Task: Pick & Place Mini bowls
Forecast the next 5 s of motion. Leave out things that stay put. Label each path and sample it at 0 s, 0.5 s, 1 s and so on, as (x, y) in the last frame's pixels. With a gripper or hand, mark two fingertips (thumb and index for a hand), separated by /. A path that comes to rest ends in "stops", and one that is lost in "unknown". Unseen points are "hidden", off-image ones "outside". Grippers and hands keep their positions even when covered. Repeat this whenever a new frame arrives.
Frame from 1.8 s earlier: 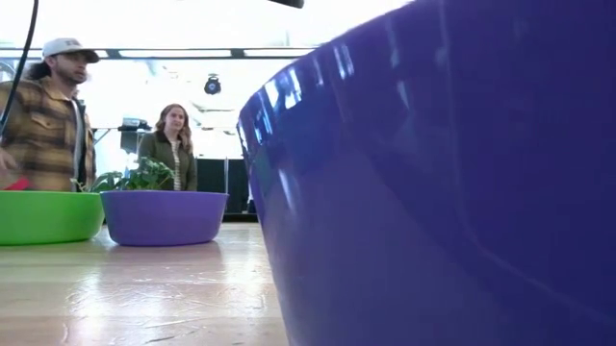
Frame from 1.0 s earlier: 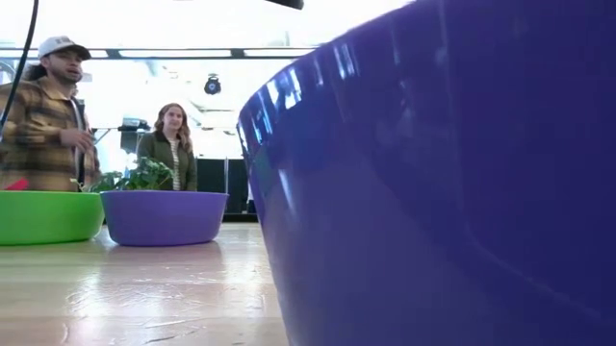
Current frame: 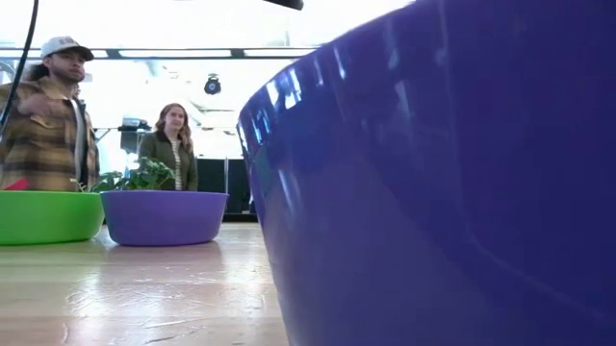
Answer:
hand on the left: (48, 97)/(57, 109) (66, 99)/(74, 111) (72, 112)/(82, 124) (78, 124)/(89, 138) (80, 127)/(92, 140) (72, 103)/(83, 109) (52, 71)/(62, 73) (40, 67)/(40, 56) (21, 49)/(20, 36) (42, 69)/(40, 64) (73, 179)/(75, 191)
hand on the right: outside outside outside outside outside outside (124, 140)/(136, 136) (119, 119)/(133, 113) (124, 126)/(138, 128) (121, 131)/(133, 134) (100, 144)/(110, 150)
robot's left gripper: (299, 5)/(296, 4) (299, 5)/(296, 4) (299, 5)/(296, 4) (299, 5)/(296, 4) (299, 5)/(296, 4) (299, 5)/(296, 4) (299, 6)/(296, 5) (297, 16)/(294, 15) (296, 15)/(293, 14) (264, 70)/(260, 71) (218, 136)/(213, 137)
robot's right gripper: (428, 86)/(428, 86) (446, 85)/(446, 85) (455, 106)/(455, 106) (459, 121)/(459, 121) (459, 121)/(459, 121) (449, 117)/(455, 117) (455, 112)/(459, 112) (463, 125)/(464, 125) (461, 119)/(463, 119) (455, 86)/(456, 86) (441, 81)/(441, 82)

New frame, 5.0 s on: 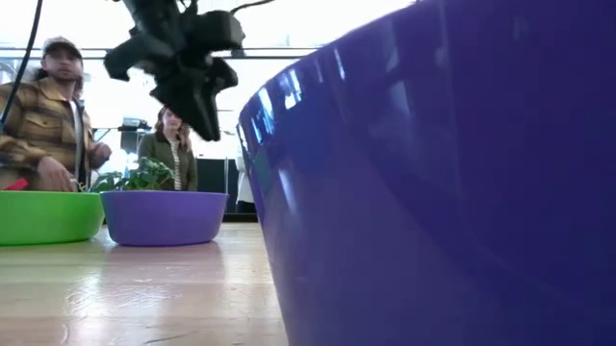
hand on the left: (73, 179)/(75, 191) (73, 150)/(78, 162) (73, 121)/(80, 132) (72, 99)/(81, 107) (70, 88)/(79, 89) (69, 77)/(77, 71) (69, 71)/(79, 61) (72, 73)/(85, 64) (76, 76)/(91, 68) (78, 84)/(94, 80) (85, 92)/(101, 90)
hand on the right: (100, 144)/(110, 150) (108, 145)/(118, 149) (116, 145)/(127, 148) (123, 143)/(134, 145) (129, 137)/(140, 139) (134, 131)/(146, 133) (138, 127)/(150, 128) (139, 126)/(151, 124) stops
robot's left gripper: (218, 136)/(213, 137) (208, 177)/(204, 178) (200, 196)/(195, 196) (194, 206)/(193, 207) (258, 152)/(258, 152) (352, 149)/(352, 149) (378, 181)/(378, 181) (377, 187)/(378, 187) (377, 170)/(378, 170) (325, 100)/(326, 100) (281, 52)/(283, 51)
robot's right gripper: (441, 81)/(441, 82) (436, 77)/(436, 78) (435, 71)/(435, 73) (435, 72)/(434, 73) (432, 69)/(432, 71) (431, 68)/(431, 69) (431, 68)/(431, 69) (431, 68)/(430, 69) (430, 68)/(430, 69) (438, 102)/(437, 103) (426, 146)/(425, 147)

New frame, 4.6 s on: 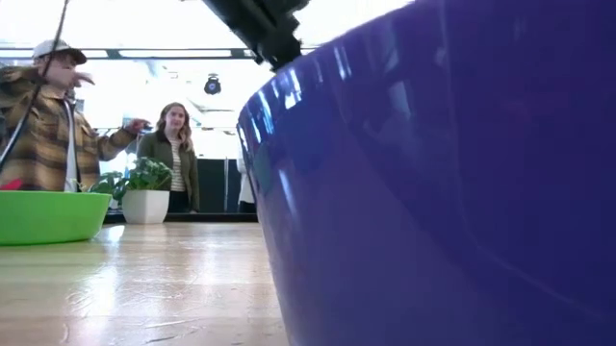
hand on the left: (79, 86)/(94, 83) (86, 93)/(102, 92) (93, 101)/(110, 102) (101, 107)/(117, 109) (108, 109)/(122, 109) (114, 119)/(125, 116) (117, 123)/(131, 121) (127, 119)/(140, 119) (128, 115)/(137, 113) (72, 177)/(77, 183) (54, 192)/(59, 200)
hand on the right: (141, 128)/(151, 123) (144, 129)/(154, 124) (147, 130)/(157, 125) (148, 130)/(158, 125) (140, 126)/(149, 120) (124, 125)/(131, 121) (126, 129)/(135, 125) (118, 130)/(127, 127) (109, 136)/(118, 136) (106, 153)/(115, 157) (101, 154)/(110, 159)
robot's left gripper: (314, 84)/(316, 85) (276, 50)/(278, 49) stops
robot's right gripper: (440, 110)/(439, 111) (422, 154)/(420, 155) (407, 188)/(403, 190) (408, 213)/(404, 214) (407, 231)/(403, 231) (399, 220)/(399, 220) (418, 127)/(418, 127) (458, 72)/(458, 72) (491, 62)/(491, 62) (506, 70)/(506, 70) (522, 87)/(522, 87)

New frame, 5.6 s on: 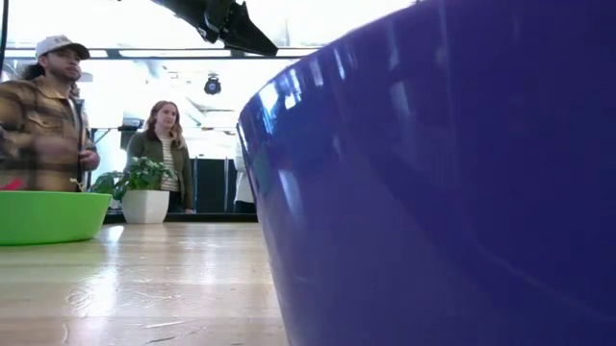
small green bowl: (44, 217) (44, 217) (44, 217) (44, 217) (44, 217) (44, 217) (44, 217) (44, 217) (42, 217) (50, 216) (119, 188)
hand on the left: (67, 141)/(76, 150) (62, 96)/(69, 104) (50, 65)/(51, 65) (41, 52)/(27, 32) (46, 62)/(35, 42) (52, 58)/(42, 40) (34, 79)/(30, 77) (39, 72)/(31, 69) (42, 52)/(37, 32) (30, 51)/(30, 28) (38, 62)/(39, 52)
hand on the right: (90, 152)/(96, 159) (87, 151)/(78, 157) (88, 152)/(81, 157) (90, 154)/(83, 160) (90, 154)/(83, 159) (90, 154)/(83, 159) (90, 154)/(83, 159) outside outside outside outside
robot's left gripper: (273, 50)/(274, 49) (273, 50)/(274, 49) (273, 50)/(274, 49) (273, 50)/(274, 49) (271, 54)/(272, 53) (213, 96)/(211, 95) (147, 141)/(141, 140) (114, 182)/(106, 182) (109, 201)/(101, 202) (103, 205)/(100, 206) (154, 162)/(154, 162)
robot's right gripper: (522, 94)/(522, 94) (521, 93)/(521, 93) (518, 94)/(522, 92) (516, 97)/(524, 93) (512, 102)/(514, 100) (483, 86)/(483, 86) (466, 75)/(466, 75) (461, 71)/(461, 71) stops

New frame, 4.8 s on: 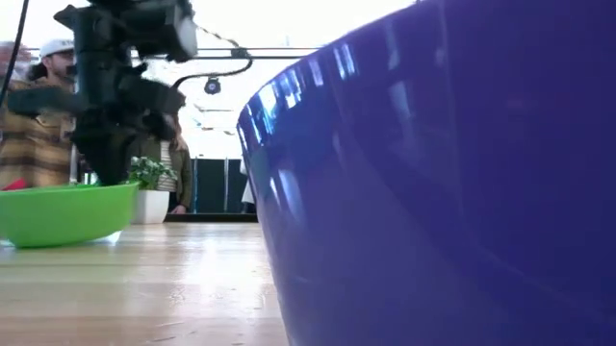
small green bowl: (65, 214) (199, 149) hidden hidden hidden hidden hidden hidden hidden hidden hidden
hand on the left: (27, 58)/(23, 45) (54, 67)/(64, 63) (78, 81)/(90, 71) (102, 95)/(117, 78) (101, 116)/(117, 110) (74, 87)/(95, 93) (73, 125)/(93, 139) (97, 122)/(106, 130) (91, 107)/(101, 115) (86, 83)/(101, 80) (96, 83)/(114, 75)
hand on the right: outside (94, 156)/(90, 161) (118, 144)/(120, 144) (142, 133)/(150, 126) (157, 130)/(169, 125) (109, 126)/(123, 135) (119, 141)/(124, 151) (106, 144)/(116, 148) (104, 143)/(113, 147) (102, 149)/(110, 153) (102, 150)/(109, 155)
robot's left gripper: (119, 192)/(119, 192) (216, 133)/(216, 133) (298, 154)/(298, 154) (319, 185)/(319, 185) (319, 186)/(319, 186) (323, 181)/(323, 181) (310, 108)/(310, 107) (265, 69)/(265, 69) (254, 62)/(253, 62) stops
robot's right gripper: (459, 70)/(459, 70) (459, 70)/(459, 70) (458, 69)/(458, 69) (458, 69)/(458, 69) (458, 69)/(458, 69) (457, 69)/(457, 69) (423, 83)/(423, 83) (384, 88)/(384, 88) (369, 134)/(368, 135) (345, 193)/(346, 192) (337, 198)/(338, 197)

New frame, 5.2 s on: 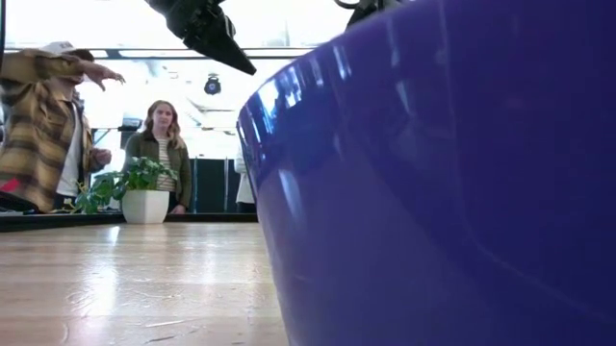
hand on the left: (104, 89)/(123, 81) (98, 96)/(116, 87) (92, 103)/(110, 93) (87, 111)/(103, 99) (82, 116)/(96, 112) (78, 122)/(90, 125) (68, 138)/(76, 146) (52, 140)/(57, 141) (68, 108)/(75, 101) (96, 122)/(106, 116) (115, 156)/(126, 152)
hand on the right: (102, 150)/(110, 155) (101, 150)/(108, 155) (100, 151)/(107, 155) (99, 151)/(106, 156) (98, 150)/(104, 156) (96, 149)/(103, 156) (94, 150)/(95, 157) (87, 149)/(78, 154) (87, 148)/(77, 150) (92, 151)/(85, 155) (94, 156)/(90, 162)
robot's right gripper: (339, 203)/(340, 202) (338, 223)/(339, 222) (338, 225)/(338, 225) (337, 141)/(337, 141) (365, 58)/(365, 58) (391, 87)/(391, 87) (384, 110)/(385, 110) (388, 115)/(388, 115) (386, 115)/(390, 116) (384, 106)/(389, 107) (392, 119)/(396, 119)

